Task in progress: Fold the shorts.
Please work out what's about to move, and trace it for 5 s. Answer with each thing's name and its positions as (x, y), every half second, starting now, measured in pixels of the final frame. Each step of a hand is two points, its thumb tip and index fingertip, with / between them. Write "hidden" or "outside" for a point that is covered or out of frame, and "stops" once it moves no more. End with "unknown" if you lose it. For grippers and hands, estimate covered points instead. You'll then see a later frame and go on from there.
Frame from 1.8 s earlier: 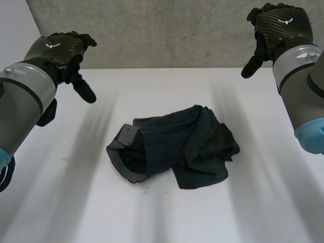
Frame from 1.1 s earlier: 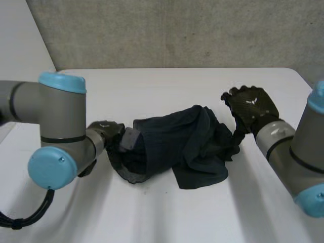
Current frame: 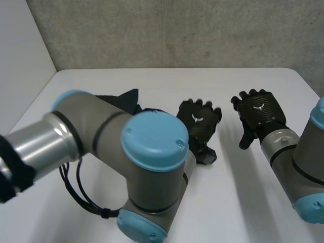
dark navy shorts: (141, 136) (141, 136) (147, 130) (186, 125) (210, 142) (210, 148) (206, 134) (262, 121) (231, 137) (185, 155) (177, 151)
left robot hand: (209, 158)/(219, 111) (134, 122)/(148, 90) (106, 108)/(116, 89) (95, 102)/(103, 69) (138, 144)/(149, 108) (158, 151)/(167, 131) (147, 113)/(155, 91) (98, 27)/(93, 16) (91, 67)/(87, 41) (100, 125)/(100, 80) (112, 112)/(117, 71)
right robot hand: (244, 146)/(234, 100) (213, 144)/(210, 102) (205, 128)/(203, 102) (232, 90)/(228, 73) (261, 84)/(257, 48) (269, 166)/(252, 120) (265, 163)/(256, 139) (294, 74)/(286, 60) (225, 106)/(207, 75) (164, 151)/(141, 104) (232, 127)/(220, 81)

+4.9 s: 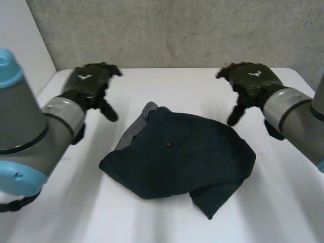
dark navy shorts: (181, 156) (160, 131) (138, 106) (151, 120) (172, 143) (192, 166) (199, 167) (205, 166) (202, 146) (197, 154) (195, 166)
left robot hand: (114, 119)/(120, 74) (100, 86)/(104, 56) (86, 52)/(88, 37) (93, 66)/(98, 43) (106, 92)/(114, 55) (118, 117)/(130, 67) (123, 128)/(136, 81) (145, 138)/(156, 106) (148, 122)/(157, 97) (138, 143)/(148, 102) (133, 159)/(142, 122)
right robot hand: (231, 123)/(218, 76) (238, 141)/(226, 97) (245, 159)/(235, 117) (235, 163)/(224, 118) (222, 164)/(207, 114) (209, 165)/(191, 110) (225, 157)/(214, 123) (239, 150)/(228, 128) (247, 105)/(237, 90) (240, 110)/(226, 79) (227, 128)/(214, 99)

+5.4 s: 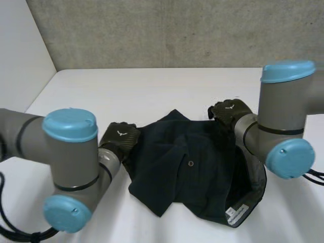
dark navy shorts: (195, 166) (196, 153) (204, 136) (207, 137) (208, 135) (197, 134) (200, 144) (191, 132) (165, 96) (144, 83) (153, 126)
left robot hand: (133, 154)/(139, 134) (127, 127)/(135, 101) (129, 141)/(136, 99) (141, 151)/(147, 127) (139, 144)/(145, 124) (121, 130)/(124, 119) (123, 149)/(130, 134) (109, 122)/(115, 107) outside outside (90, 50)/(94, 29)
right robot hand: (220, 129)/(211, 115) (225, 96)/(217, 86) (231, 62)/(220, 51) (223, 72)/(212, 62) (227, 71)/(215, 61) (227, 73)/(215, 63) (223, 87)/(212, 77) (227, 77)/(216, 66) outside outside (225, 60)/(218, 37)

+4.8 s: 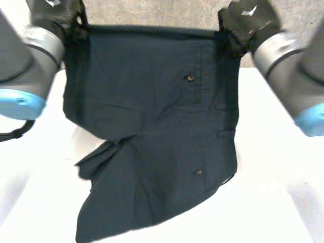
dark navy shorts: (149, 119) (159, 141) (159, 141) (158, 134) (147, 95) (141, 71) (152, 107) (162, 143) (169, 165) (170, 165) (174, 165)
left robot hand: (81, 38)/(86, 28) (109, 77)/(112, 30) (99, 179)/(106, 140) (99, 195)/(107, 166) outside outside outside outside (115, 223)/(129, 177) (119, 235)/(131, 206) (114, 228)/(124, 203)
right robot hand: (228, 45)/(222, 31) (219, 92)/(209, 50) (226, 166)/(213, 131) (231, 163)/(218, 140) (254, 93)/(242, 74) (272, 47)/(259, 29) (263, 92)/(246, 66) (253, 136)/(232, 104) (254, 183)/(230, 151) (252, 195)/(233, 165) (262, 198)/(245, 174)

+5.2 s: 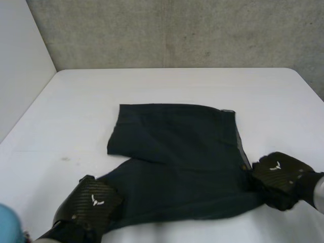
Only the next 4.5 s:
dark navy shorts: (176, 165) (182, 139) (183, 134) (182, 134) (182, 134) (182, 135) (195, 137) (182, 135) (166, 138) (165, 143)
left robot hand: (111, 225)/(121, 201) (124, 101)/(130, 84) (137, 97)/(147, 58) (124, 149)/(136, 110) (124, 157)/(131, 112) (124, 158)/(130, 111) (125, 155)/(131, 108) (116, 143)/(120, 96) (119, 109)/(121, 56) (136, 130)/(139, 87)
right robot hand: (266, 200)/(250, 177) (240, 124)/(231, 107) (237, 109)/(227, 74) (245, 151)/(235, 124) (248, 151)/(238, 127) (245, 152)/(233, 129) (266, 137)/(257, 119) (197, 144)/(183, 130) (169, 130)/(151, 97) (189, 135)/(175, 98)

